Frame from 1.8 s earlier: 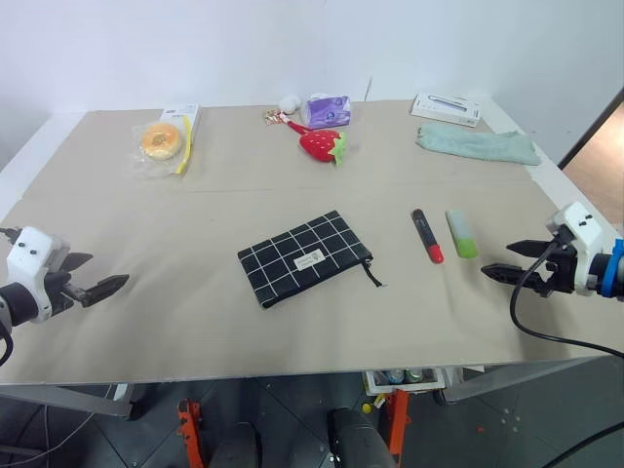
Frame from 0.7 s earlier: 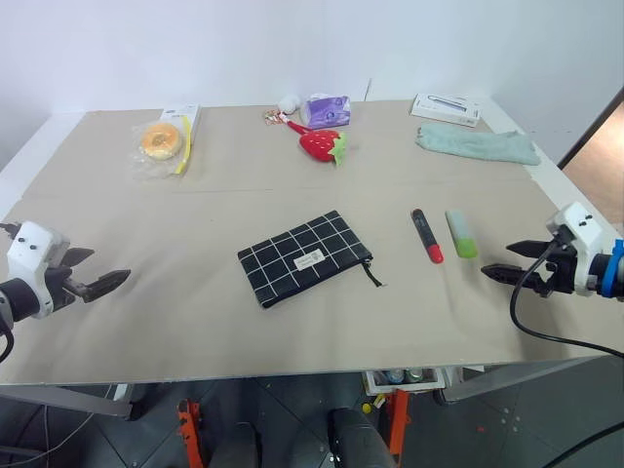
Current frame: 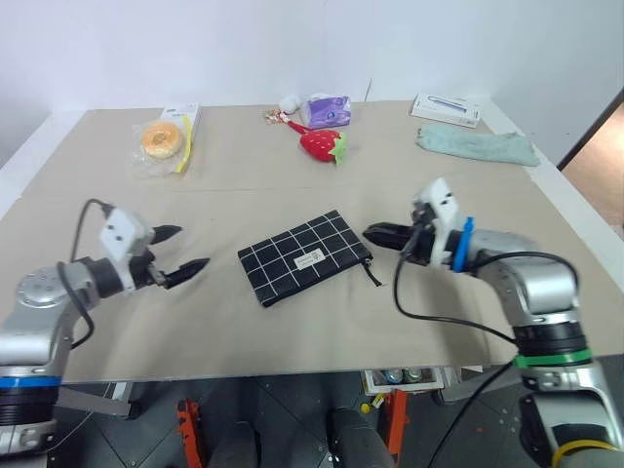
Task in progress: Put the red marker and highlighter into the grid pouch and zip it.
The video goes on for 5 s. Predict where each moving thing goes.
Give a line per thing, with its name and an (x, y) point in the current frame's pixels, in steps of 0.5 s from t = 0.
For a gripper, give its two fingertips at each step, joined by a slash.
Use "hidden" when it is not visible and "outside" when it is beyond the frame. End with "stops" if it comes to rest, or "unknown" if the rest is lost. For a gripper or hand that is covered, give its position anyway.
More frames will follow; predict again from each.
left gripper: (182, 228)/(210, 259) (248, 253)/(263, 296) (267, 260)/(273, 302) (280, 262)/(282, 303) (272, 277)/(274, 294) (276, 278)/(276, 288) (278, 278)/(278, 284) stops
right gripper: (368, 227)/(363, 234) (345, 250)/(342, 254) (343, 252)/(340, 257) (341, 254)/(338, 259) (337, 255)/(335, 260) (339, 258)/(336, 263) (347, 262)/(341, 269) (358, 265)/(351, 274) (350, 267)/(348, 271) (318, 275)/(316, 279) (286, 283)/(284, 288)

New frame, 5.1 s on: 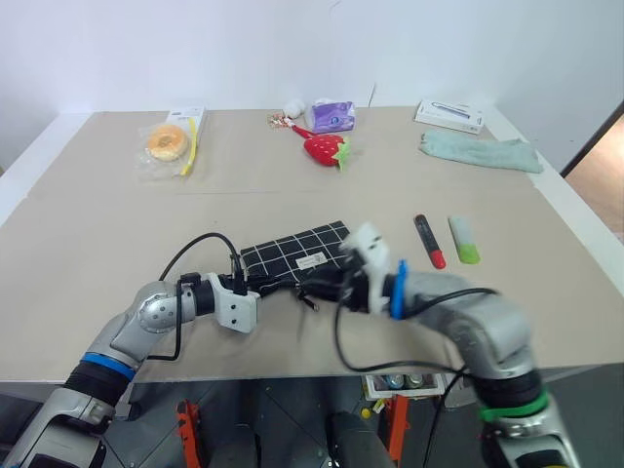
black grid pouch: (306, 258) (315, 244) (325, 229) (330, 232) (329, 239) (334, 240) (337, 240) stops
black marker with red cap: (430, 242) (430, 241) (431, 241) (430, 205) (419, 215) (402, 230) (355, 235) (347, 243) stops
green highlighter: (464, 240) hidden hidden (467, 240) (467, 240) hidden (467, 240) (467, 240) (467, 240) (468, 239) (438, 210)
left gripper: (282, 279)/(282, 284) (291, 255)/(292, 260) (300, 231)/(301, 236) (305, 234)/(306, 238) (307, 240)/(308, 245) (309, 241)/(310, 246) stops
right gripper: (305, 273)/(295, 287) (369, 253)/(352, 265) (433, 234)/(409, 244) (439, 214)/(429, 224) (431, 212)/(429, 227) (416, 224)/(417, 236) (358, 228)/(359, 241) (348, 214)/(351, 257) (419, 228)/(409, 250) (474, 241)/(457, 245) (449, 207)/(437, 224)

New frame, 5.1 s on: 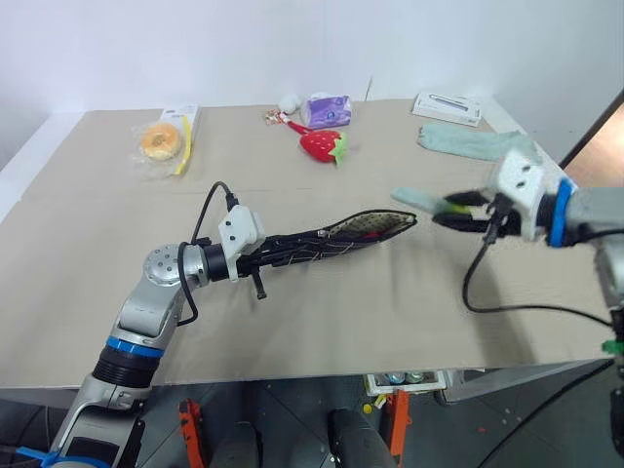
green highlighter: (430, 203) (413, 223) (372, 224) (358, 238) hidden hidden hidden hidden hidden hidden hidden
right gripper: (444, 198)/(432, 218) (421, 213)/(423, 235) (377, 214)/(382, 235) (360, 200)/(370, 253) (323, 206)/(333, 261) (324, 234)/(326, 240) (329, 225)/(333, 244) (335, 213)/(340, 250) (337, 210)/(343, 253) (341, 228)/(344, 239) (401, 212)/(402, 215)

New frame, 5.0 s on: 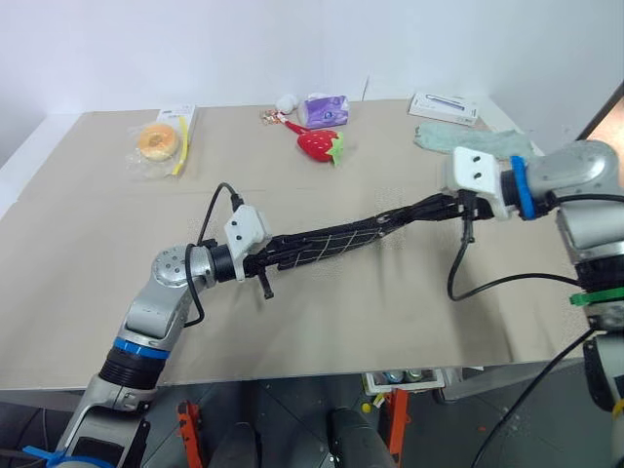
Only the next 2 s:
black grid pouch: (345, 239) (346, 239) (338, 270) stops
left gripper: (316, 240)/(317, 245) (316, 241)/(317, 246) (305, 240)/(322, 281) (230, 234)/(253, 267) (140, 226)/(173, 248)
right gripper: (401, 212)/(402, 215) (445, 190)/(441, 203) (449, 178)/(436, 220) (457, 201)/(437, 232) (467, 224)/(439, 244)

